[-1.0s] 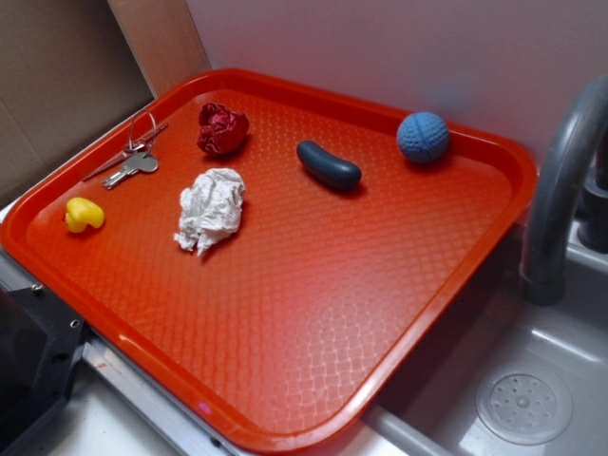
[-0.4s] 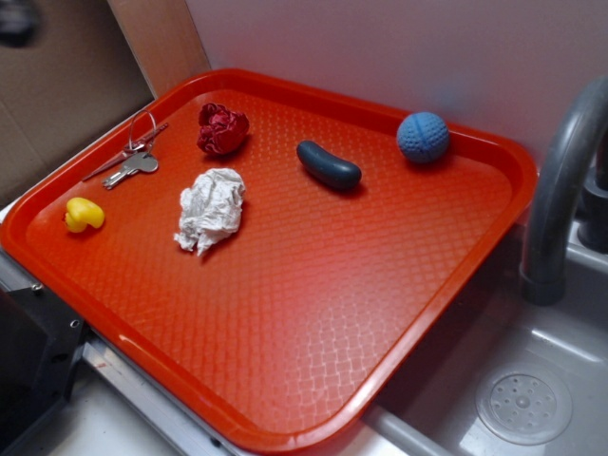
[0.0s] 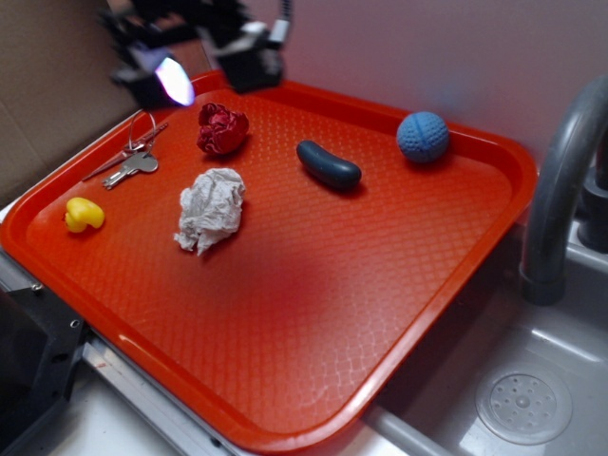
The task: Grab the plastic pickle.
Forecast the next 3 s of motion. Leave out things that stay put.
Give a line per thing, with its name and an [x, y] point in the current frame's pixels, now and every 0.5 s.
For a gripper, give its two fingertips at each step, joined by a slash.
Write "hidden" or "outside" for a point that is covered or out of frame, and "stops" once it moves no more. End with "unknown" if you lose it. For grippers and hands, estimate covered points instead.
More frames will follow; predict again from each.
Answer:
dark green plastic pickle: [329, 165] [329, 165] [329, 165] [329, 166] [309, 163] [257, 153] [226, 146]
blue textured ball: [422, 137] [422, 137] [422, 137] [422, 137] [426, 139] [437, 143] [444, 146]
robot's right gripper: [182, 103]/[251, 89] [261, 168]/[330, 142] [282, 159]/[349, 130] [285, 159]/[351, 129] [337, 188]/[389, 157] [305, 186]/[349, 177] [185, 112]/[221, 120]

